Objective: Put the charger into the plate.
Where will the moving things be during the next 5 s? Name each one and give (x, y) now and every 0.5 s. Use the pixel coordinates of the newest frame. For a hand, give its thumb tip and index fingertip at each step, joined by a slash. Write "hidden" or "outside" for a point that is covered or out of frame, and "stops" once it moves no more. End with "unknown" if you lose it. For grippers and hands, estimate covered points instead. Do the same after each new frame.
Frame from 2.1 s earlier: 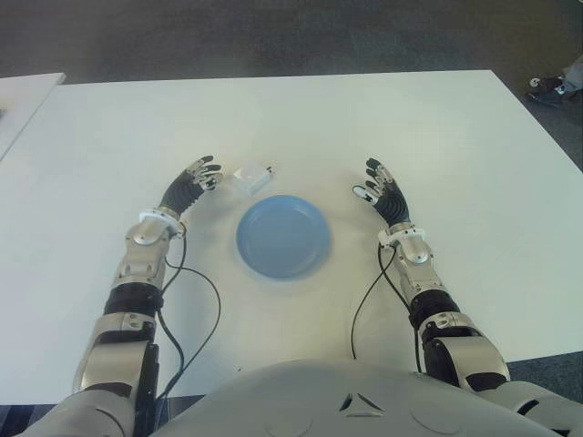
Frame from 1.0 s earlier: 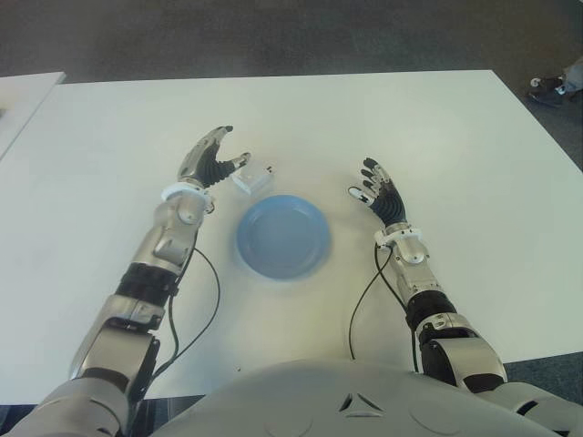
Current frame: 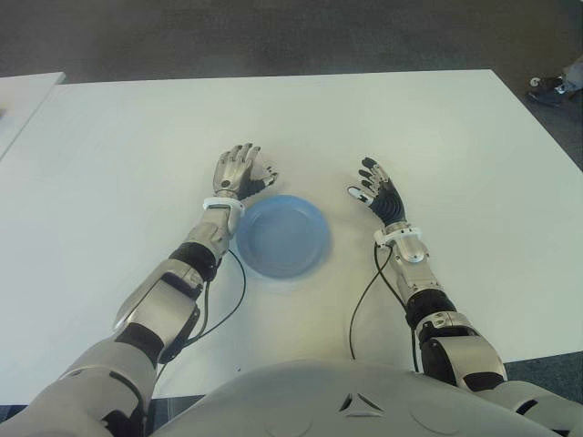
left robot hand: (276, 175)/(258, 148) (280, 176)/(261, 152) (281, 177)/(262, 155) (277, 178)/(259, 156) (272, 180)/(255, 157) (267, 182)/(249, 157) (259, 184)/(242, 156) stops

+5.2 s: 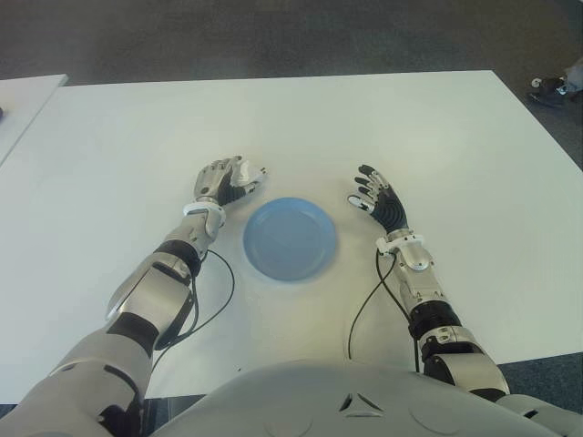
white charger: (245, 177) (245, 175) (244, 175) (242, 179) (242, 180) (242, 180) (243, 180) (247, 170) (259, 164) (270, 166) (279, 193)
left robot hand: (257, 184)/(240, 158) (257, 181)/(240, 159) (258, 180)/(239, 160) (261, 182)/(236, 162) (261, 183)/(237, 163) (261, 184)/(238, 164) (261, 184)/(238, 164) (266, 177)/(240, 153) (279, 175)/(252, 146) (292, 179)/(264, 147) (299, 196)/(278, 163)
right robot hand: (349, 198)/(361, 168) (348, 198)/(360, 169) (348, 198)/(358, 169) (348, 196)/(356, 169) (348, 196)/(355, 169) (348, 196)/(354, 169) (349, 196)/(354, 169) (348, 197)/(354, 169) (348, 196)/(353, 170) (351, 191)/(354, 169) (353, 187)/(357, 166)

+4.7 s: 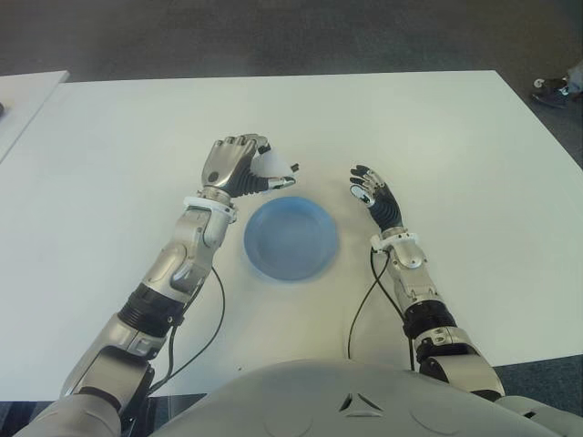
white charger: (272, 168) (285, 214) (280, 243) stops
left robot hand: (294, 181)/(267, 148) (303, 209)/(288, 176) (308, 232)/(298, 202) (308, 231)/(299, 192) (302, 220)/(292, 170) (269, 188)/(258, 137) (206, 158)/(198, 123) (212, 176)/(210, 160) (218, 175)/(216, 163) (224, 178)/(220, 165) (230, 182)/(225, 166)

